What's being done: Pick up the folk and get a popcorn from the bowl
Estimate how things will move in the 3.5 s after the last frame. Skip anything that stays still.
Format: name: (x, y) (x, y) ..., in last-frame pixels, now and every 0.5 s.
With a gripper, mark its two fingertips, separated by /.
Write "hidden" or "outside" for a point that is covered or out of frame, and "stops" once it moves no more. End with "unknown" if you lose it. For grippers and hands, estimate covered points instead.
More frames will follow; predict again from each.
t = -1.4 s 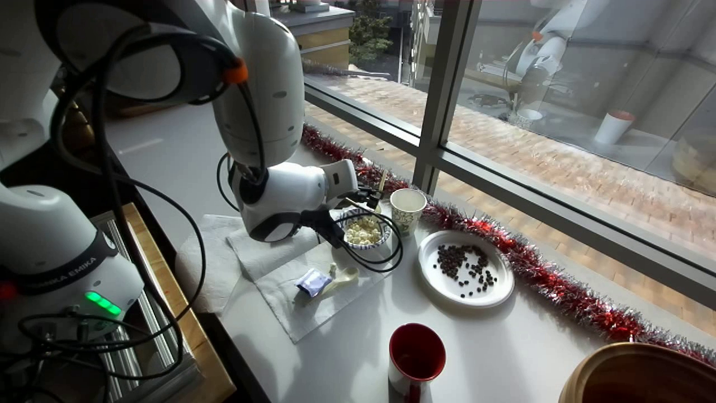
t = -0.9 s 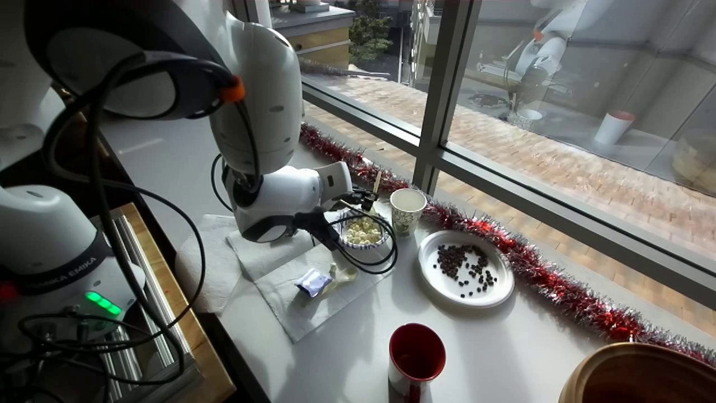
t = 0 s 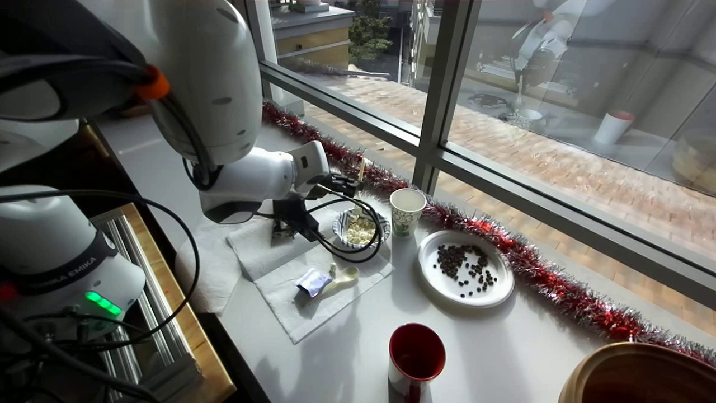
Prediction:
pale plastic fork: (358, 190) (348, 196) (333, 199) (328, 198) (322, 207) (303, 233) (284, 259) (272, 276)
gripper: (361, 185)/(358, 184) (351, 194)/(348, 192) (335, 194)/(333, 193) (332, 190)/(329, 188) (327, 203)/(324, 201) (307, 233)/(304, 231) (290, 262)/(287, 259) (293, 260)/(288, 256)

